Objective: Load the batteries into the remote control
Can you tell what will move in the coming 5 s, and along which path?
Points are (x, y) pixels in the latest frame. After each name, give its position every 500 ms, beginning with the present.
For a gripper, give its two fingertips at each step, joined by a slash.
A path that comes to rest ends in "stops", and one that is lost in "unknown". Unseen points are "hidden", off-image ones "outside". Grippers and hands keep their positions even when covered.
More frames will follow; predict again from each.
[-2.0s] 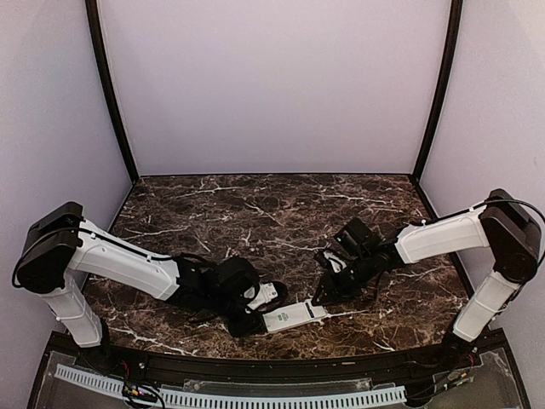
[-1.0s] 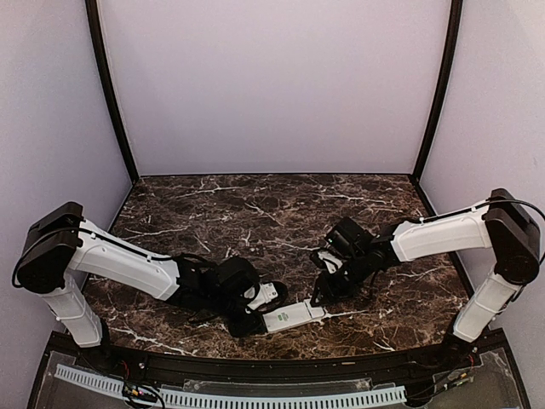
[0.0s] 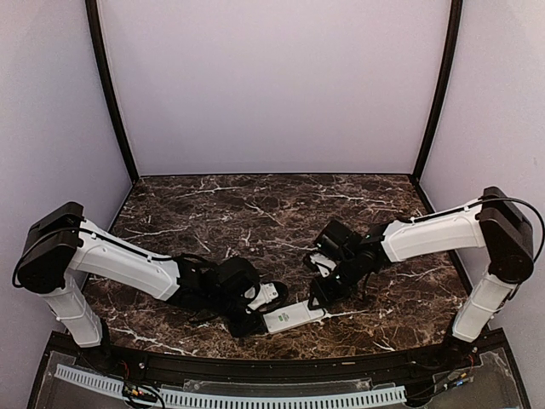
robot's left gripper: (260, 318)/(266, 332) (259, 318)/(265, 332) (257, 324)/(259, 328) (258, 327)/(258, 327) (263, 329)/(263, 329) (259, 329)/(259, 329) (253, 330)/(253, 330) (263, 330)/(263, 330) (244, 288)/(253, 303) (209, 243)/(233, 263) (201, 246)/(225, 265)
robot's right gripper: (309, 307)/(320, 304) (323, 283)/(325, 283) (331, 296)/(331, 296) (333, 298)/(333, 298) (318, 310)/(318, 310) (321, 307)/(321, 307) (331, 302)/(332, 302) (320, 308)/(320, 307) (310, 272)/(332, 258) (287, 325)/(273, 288) (282, 339)/(267, 310)

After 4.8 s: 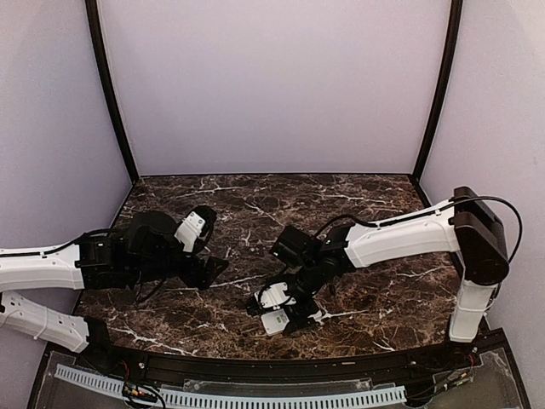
white remote control: (291, 317) (291, 317) (290, 317) (284, 299) (276, 271) (278, 255) (277, 249) (274, 252) (272, 254) (272, 256) (271, 263)
white battery cover: (312, 310) (312, 310) (311, 310) (301, 300) (289, 283) (288, 271) (285, 268) (281, 272) (279, 275) (278, 278) (277, 281)
robot's left gripper: (203, 244)/(228, 263) (200, 246)/(224, 265) (200, 246)/(224, 265) (202, 247)/(224, 268) (221, 248)/(238, 273) (255, 224)/(268, 264) (257, 232)/(270, 270) (268, 240)/(280, 277) (276, 242)/(282, 270) (279, 245)/(283, 267) (265, 258)/(273, 276)
robot's right gripper: (285, 335)/(268, 302) (282, 339)/(269, 313) (282, 334)/(273, 316) (274, 315)/(267, 295) (271, 272)/(268, 249) (272, 240)/(269, 216) (275, 256)/(274, 234) (271, 255)/(269, 234) (270, 256)/(268, 234) (271, 257)/(268, 235) (284, 250)/(284, 219)

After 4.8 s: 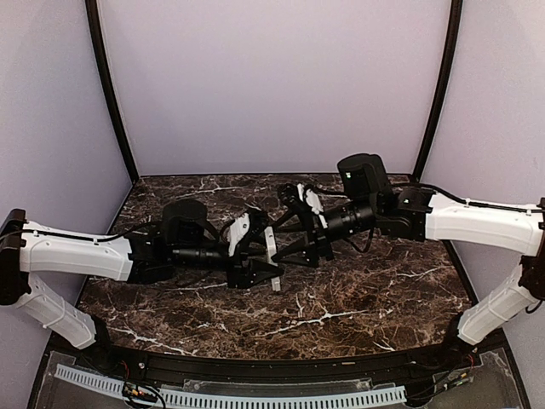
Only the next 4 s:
white remote control: (272, 259) (269, 267) (266, 274) (278, 274) (287, 280) (290, 287) stops
robot's left gripper: (276, 249)/(281, 270) (247, 265)/(258, 281) (254, 266)/(267, 281) (276, 267)/(288, 281) (285, 271)/(295, 286) (287, 285)/(297, 300) (283, 282)/(297, 310) (214, 231)/(242, 243) (136, 238)/(166, 232)
robot's right gripper: (274, 259)/(272, 230) (294, 244)/(296, 213) (295, 253)/(297, 223) (301, 247)/(304, 215) (307, 244)/(311, 211) (310, 241)/(315, 207) (313, 235)/(321, 201) (361, 189)/(384, 183) (400, 205)/(424, 214)

